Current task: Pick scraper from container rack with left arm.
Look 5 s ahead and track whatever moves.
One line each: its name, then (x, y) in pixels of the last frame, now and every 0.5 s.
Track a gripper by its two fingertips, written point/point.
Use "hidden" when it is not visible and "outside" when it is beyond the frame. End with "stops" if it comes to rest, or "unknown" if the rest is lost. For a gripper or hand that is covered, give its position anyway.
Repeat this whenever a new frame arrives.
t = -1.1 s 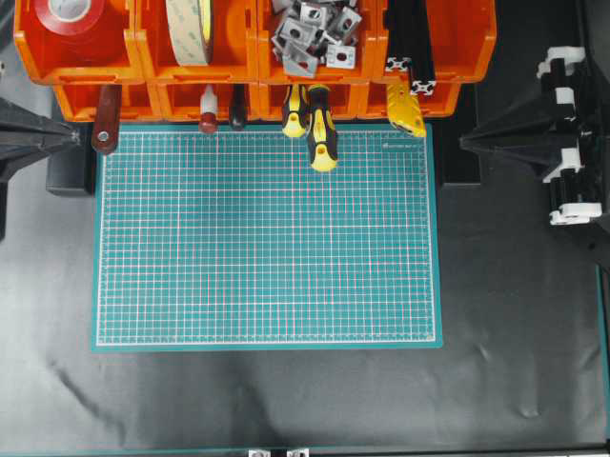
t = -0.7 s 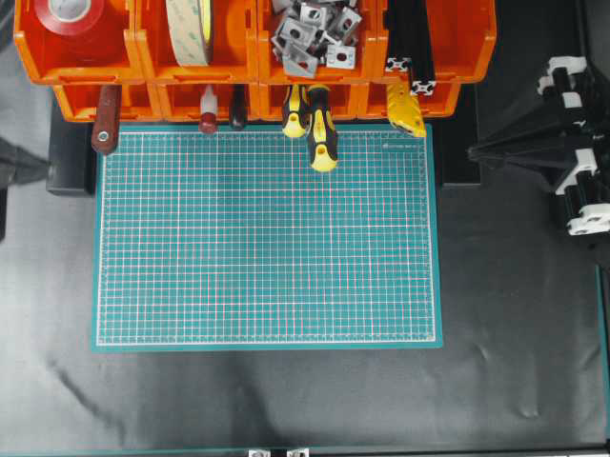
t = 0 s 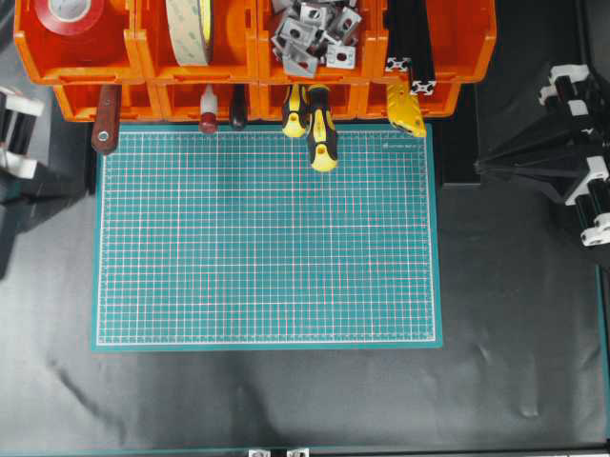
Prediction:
wooden-handled metal scraper: (110, 86) (110, 86) (110, 86) (110, 86) (110, 86) (112, 86) (114, 96) (104, 166) (154, 207) (246, 219) (288, 212)
robot's left gripper: (87, 181)/(86, 188) (87, 168)/(88, 174) (104, 169)/(109, 191) (106, 122)/(120, 191) (109, 113)/(120, 180) (113, 122)/(119, 162) (110, 141)/(113, 163) (61, 196)/(65, 219) (147, 333)/(145, 354) (255, 269)/(248, 286) (283, 231)/(276, 248)
robot's right gripper: (481, 166)/(478, 154) (480, 166)/(477, 155) (477, 166)/(474, 155) (476, 167)/(474, 156) (480, 170)/(477, 158) (481, 171)/(478, 160) (490, 166)/(487, 155) (495, 164)/(491, 153) (506, 160)/(502, 148) stops

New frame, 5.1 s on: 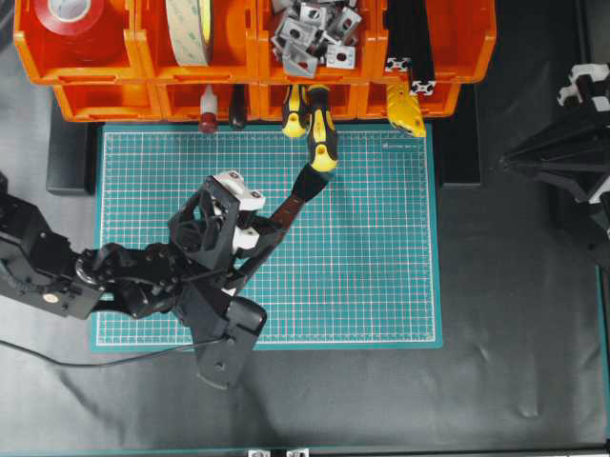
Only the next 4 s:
wooden-handled metal scraper: (291, 208) (290, 217) (286, 228) (280, 237) (282, 242) stops
robot's left gripper: (285, 229)/(277, 246) (284, 241)/(277, 257) (269, 218)/(259, 285) (224, 258)/(233, 324) (176, 253)/(178, 329) (67, 173)/(53, 261) (18, 127)/(5, 216) (15, 122)/(3, 210) (17, 116)/(9, 202)
robot's right gripper: (507, 161)/(503, 150) (504, 164)/(501, 153) (510, 164)/(506, 153) (514, 159)/(510, 148) (516, 158)/(512, 147) (520, 155)/(517, 144) stops

